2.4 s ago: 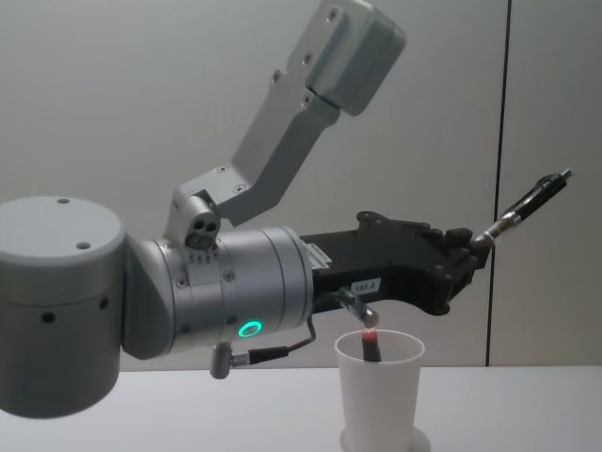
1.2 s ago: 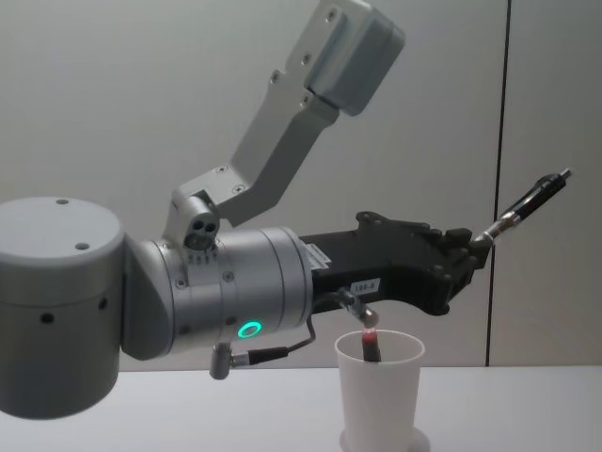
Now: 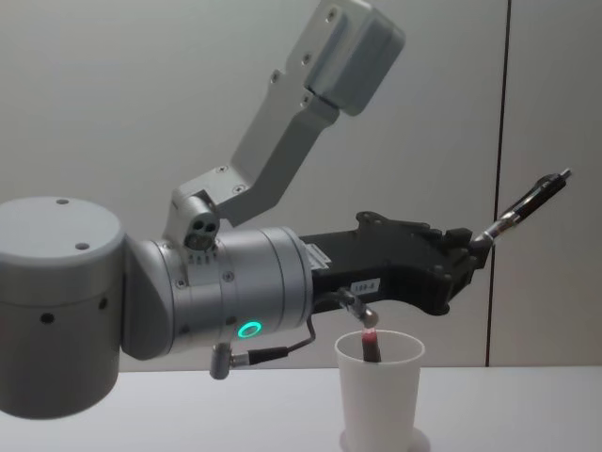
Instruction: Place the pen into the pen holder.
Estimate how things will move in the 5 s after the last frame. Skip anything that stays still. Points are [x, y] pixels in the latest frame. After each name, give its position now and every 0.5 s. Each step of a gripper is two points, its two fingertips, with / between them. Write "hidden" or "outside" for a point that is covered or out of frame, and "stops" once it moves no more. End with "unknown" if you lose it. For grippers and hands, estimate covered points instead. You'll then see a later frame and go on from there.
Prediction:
right gripper: outside [595, 234]/[600, 282] [577, 210]/[600, 262] [555, 195]/[591, 251] [529, 193]/[569, 254] [514, 190]/[551, 256] [516, 170]/[548, 243] [515, 164]/[544, 237] [512, 161]/[541, 234] [505, 169]/[532, 231] [503, 183]/[521, 219]

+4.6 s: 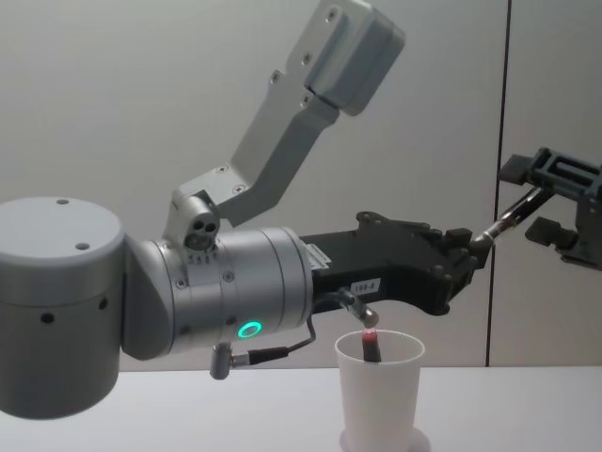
black and silver click pen: [499, 229] [499, 229] [499, 228] [499, 227] [504, 222] [511, 215] [518, 199] [513, 189] [480, 197] [454, 208] [442, 220]
left gripper: [468, 235]/[487, 243] [468, 235]/[487, 243] [464, 233]/[494, 248] [460, 231]/[500, 253] [451, 226]/[510, 261] [440, 220]/[521, 269] stops
right gripper: [503, 170]/[530, 231] [503, 186]/[518, 217] [508, 185]/[520, 210] [512, 184]/[522, 203] [518, 177]/[527, 195] [525, 169]/[533, 186] [530, 153]/[539, 170] [521, 143]/[530, 160] [485, 150]/[493, 165] [455, 162]/[462, 176] [442, 176]/[449, 189]

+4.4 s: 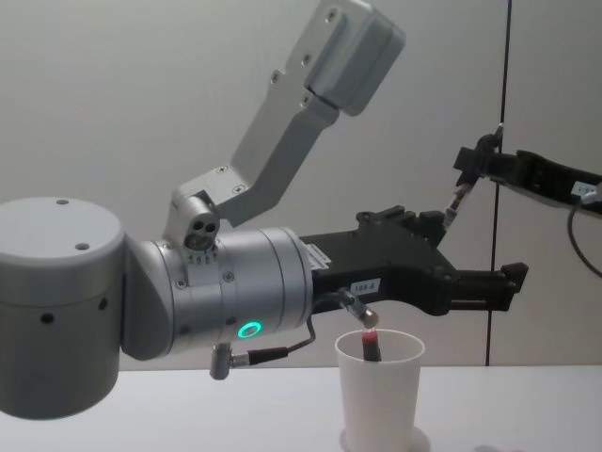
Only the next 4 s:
black and silver click pen: [456, 205] [445, 217] [433, 230] [422, 241] [416, 258] [418, 280] [402, 332] [386, 385] [383, 395]
right gripper: [457, 159]/[465, 173] [444, 173]/[452, 186] [432, 187]/[439, 199] [420, 202]/[427, 213] [410, 219]/[418, 231] [406, 226]/[420, 248] [408, 225]/[426, 259] [411, 223]/[433, 271] [411, 223]/[435, 273]

